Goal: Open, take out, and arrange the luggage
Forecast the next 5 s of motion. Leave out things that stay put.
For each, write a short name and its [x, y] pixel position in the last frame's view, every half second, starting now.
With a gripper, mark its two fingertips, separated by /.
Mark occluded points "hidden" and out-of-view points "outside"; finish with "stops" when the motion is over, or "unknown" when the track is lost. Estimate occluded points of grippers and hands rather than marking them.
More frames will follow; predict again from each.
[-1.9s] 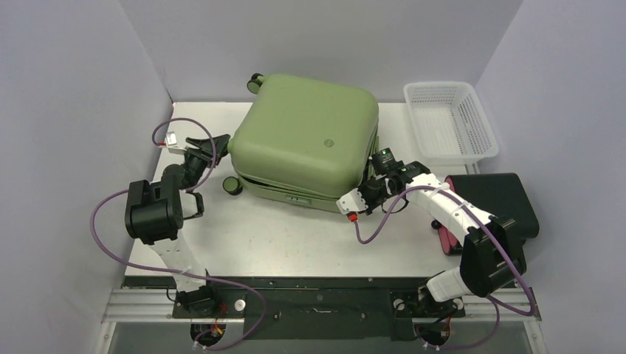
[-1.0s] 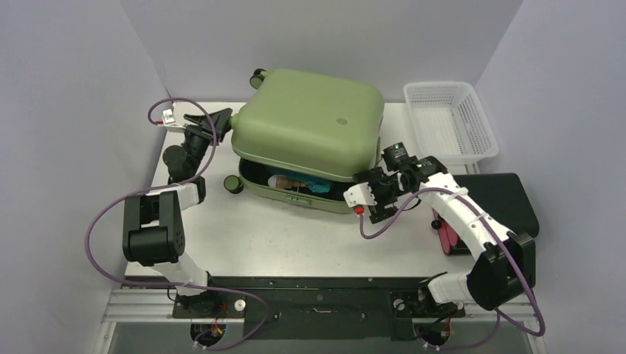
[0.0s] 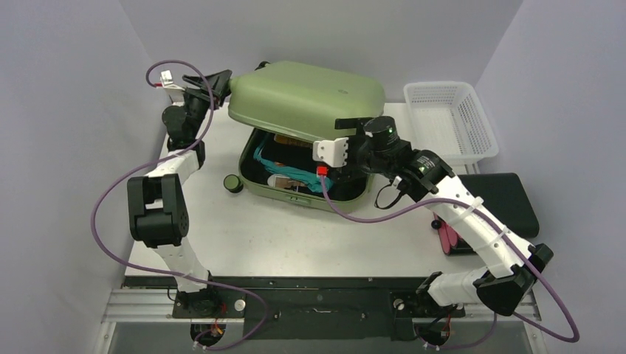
green hard-shell suitcase: [306, 134] [307, 133] [312, 125] [316, 109] [319, 101] [320, 98] [316, 98] stops
left gripper: [231, 70]/[231, 90] [234, 67]/[234, 86] [240, 65]/[238, 83] [214, 88]/[209, 100] [244, 128]/[238, 139] [257, 149]/[250, 160] [257, 151]/[249, 162] [262, 142]/[254, 153] [269, 126]/[262, 137] [282, 102]/[273, 113] [284, 78]/[276, 92]
right gripper: [335, 123]/[335, 176] [328, 119]/[329, 170] [346, 104]/[342, 143] [358, 54]/[352, 95] [382, 18]/[371, 49] [393, 3]/[379, 29] [387, 2]/[373, 25] [388, 2]/[374, 23] [399, 4]/[384, 26] [395, 15]/[380, 38] [387, 32]/[373, 63]

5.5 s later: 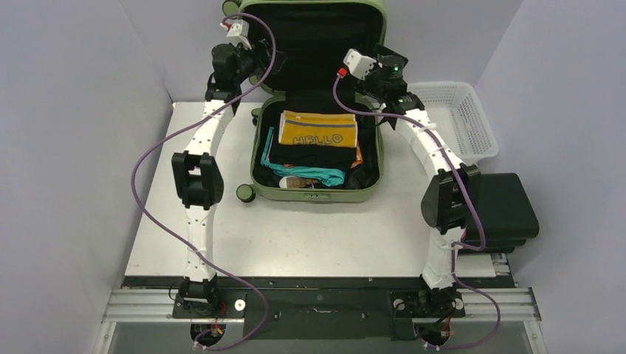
green hard-shell suitcase: [313, 98] [312, 98] [312, 98] [312, 98] [312, 98] [312, 98] [309, 100] [297, 104] [269, 107] [252, 107] [241, 110]
left gripper: [287, 56]/[279, 71] [284, 60]/[279, 77] [282, 71]/[278, 87] [280, 90]/[277, 104] [276, 113]/[273, 131] [268, 129]/[261, 145] [264, 140]/[252, 150] [250, 149]/[237, 159] [224, 156]/[210, 166] [208, 158]/[195, 168] [200, 159]/[187, 170]
right gripper: [379, 47]/[367, 86] [375, 92]/[375, 116] [376, 110]/[380, 131] [381, 102]/[381, 130] [378, 115]/[381, 139] [375, 126]/[381, 144] [372, 131]/[381, 147] [360, 136]/[371, 152] [336, 138]/[347, 154] [322, 141]/[332, 157] [311, 147]/[322, 162]

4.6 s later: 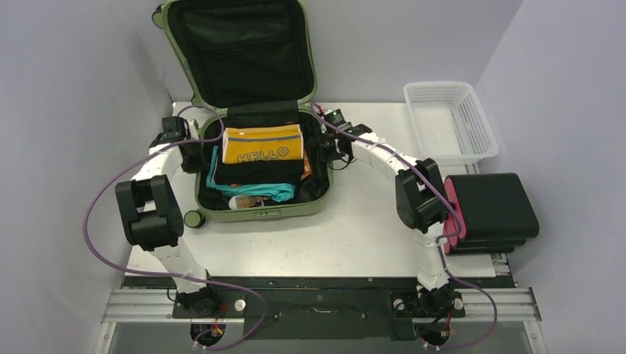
green hard-shell suitcase: [248, 108] [240, 111] [233, 114] stops
white plastic basket: [450, 122] [450, 122] [450, 122] [450, 122] [450, 122] [449, 123] [443, 124] [413, 130] [386, 139] [365, 143] [364, 144]
left gripper: [205, 158]/[192, 168] [199, 159]/[186, 169] [198, 154]/[187, 166] [199, 143]/[193, 157] [204, 148]/[200, 165] [210, 169]/[206, 186] stops
right gripper: [319, 142]/[330, 157] [310, 149]/[321, 164] [302, 153]/[314, 168] [336, 122]/[344, 145] [395, 94]/[397, 123] [400, 114]/[404, 137] [404, 126]/[410, 142] [378, 137]/[387, 153] [356, 148]/[364, 167] [341, 144]/[344, 169] [345, 147]/[354, 174]

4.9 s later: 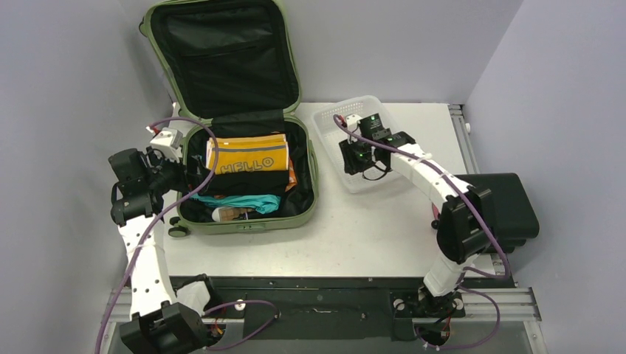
white plastic basket: [364, 144] [364, 144] [364, 144] [364, 144] [364, 144] [363, 147] [361, 156] [360, 164] stops
left gripper: [205, 169]/[202, 186] [212, 166]/[208, 183] [210, 164]/[206, 182] [209, 163]/[205, 181] [210, 165]/[206, 182] [211, 165]/[207, 182] [211, 165]/[207, 182] [212, 165]/[208, 182] [212, 163]/[208, 180] [208, 154]/[204, 171] [194, 152]/[191, 172]
right gripper: [342, 146]/[350, 173] [358, 158]/[372, 183] [350, 169]/[366, 193] [350, 168]/[368, 191] [356, 162]/[372, 184] [353, 160]/[368, 181] [338, 165]/[352, 186] [323, 170]/[337, 191] [317, 158]/[333, 180] [313, 133]/[331, 158] [313, 162]/[325, 189]

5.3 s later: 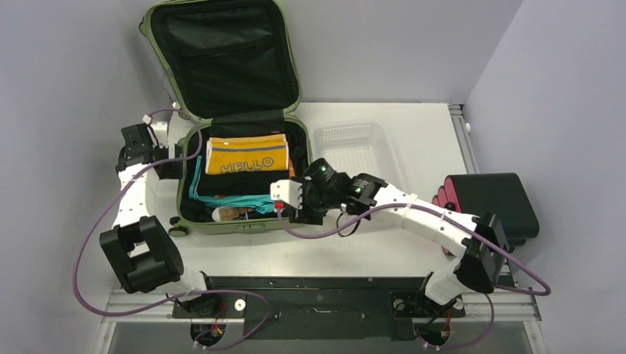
green hard-shell suitcase: [233, 114] [233, 114] [233, 114] [232, 115] [230, 115] [225, 117] [220, 121] [218, 123] [219, 125] stops
white plastic basket: [359, 169] [359, 169] [359, 169] [359, 169] [360, 169] [367, 165] [379, 158] [387, 154] [389, 153] stops
left gripper: [182, 150]/[181, 175] [181, 110]/[186, 133] [178, 97]/[182, 115] [177, 90]/[181, 105] [175, 94]/[178, 110] [167, 105]/[171, 121] [163, 125]/[166, 139] [164, 139]/[167, 153] [167, 145]/[170, 160] [169, 149]/[172, 164] [169, 159]/[173, 174]
right gripper: [292, 198]/[295, 222] [276, 201]/[282, 224] [267, 201]/[274, 222] [262, 200]/[270, 221] [264, 200]/[273, 220] [282, 193]/[293, 210] [300, 180]/[312, 195] [309, 171]/[320, 186] [311, 169]/[323, 183] [314, 167]/[325, 182] [326, 134]/[344, 151]

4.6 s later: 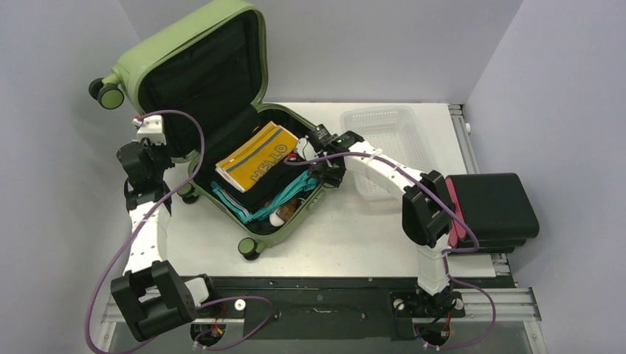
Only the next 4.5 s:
green hard-shell suitcase: [221, 127] [220, 128] [218, 129] [213, 131] [206, 133] [198, 135] [193, 135] [188, 135] [184, 135] [177, 136]
left gripper: [169, 149]/[172, 164] [169, 162]/[173, 178] [169, 164]/[173, 180] [169, 167]/[173, 183] [168, 170]/[172, 186] [166, 174]/[170, 191] [163, 178]/[167, 194] [159, 181]/[164, 196] [158, 183]/[162, 198] [170, 176]/[175, 198]
right gripper: [314, 167]/[326, 182] [330, 123]/[350, 140] [328, 142]/[339, 162] [322, 155]/[334, 174] [318, 156]/[330, 172] [315, 149]/[327, 164] [311, 147]/[323, 161] [307, 145]/[320, 158] [303, 145]/[315, 157] [298, 145]/[311, 159]

